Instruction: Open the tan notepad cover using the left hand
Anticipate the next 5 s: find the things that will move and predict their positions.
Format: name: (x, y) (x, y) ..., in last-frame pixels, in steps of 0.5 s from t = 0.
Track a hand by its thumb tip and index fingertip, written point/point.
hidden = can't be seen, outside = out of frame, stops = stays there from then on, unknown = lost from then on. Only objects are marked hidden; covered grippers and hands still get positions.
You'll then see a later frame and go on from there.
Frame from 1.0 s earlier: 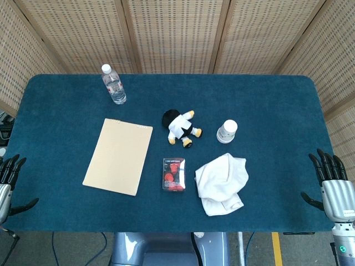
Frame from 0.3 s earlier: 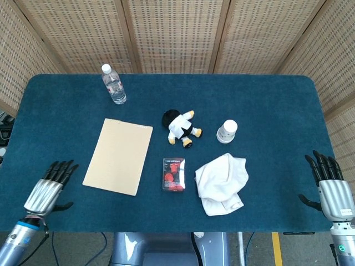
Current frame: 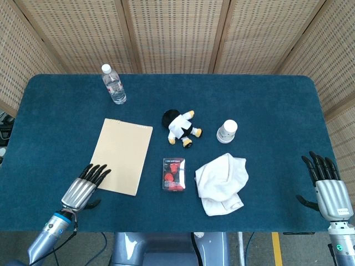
left robot hand: (100, 199)/(111, 170) (106, 195)/(116, 168) (110, 193)/(121, 167) (111, 191)/(121, 165) (110, 190)/(120, 164) (111, 190)/(120, 165) (111, 186)/(120, 162) (109, 172)/(118, 150) (108, 171)/(117, 148) (108, 171)/(114, 158) (98, 181)/(105, 167)

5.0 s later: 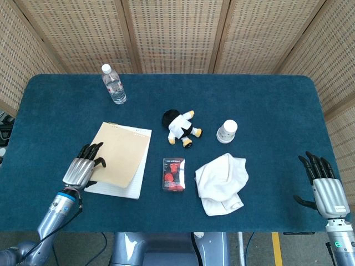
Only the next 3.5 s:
tan notepad: (119, 160) (113, 180) (112, 195) (112, 199) (114, 189) (118, 181) (120, 172) (122, 170)
left robot hand: (98, 181)/(105, 167) (85, 200)/(93, 187) (84, 198)/(92, 188) (87, 168)/(95, 159) (98, 140)/(105, 131) (109, 125)/(113, 113) (104, 130)/(103, 95) (70, 151)/(58, 107)

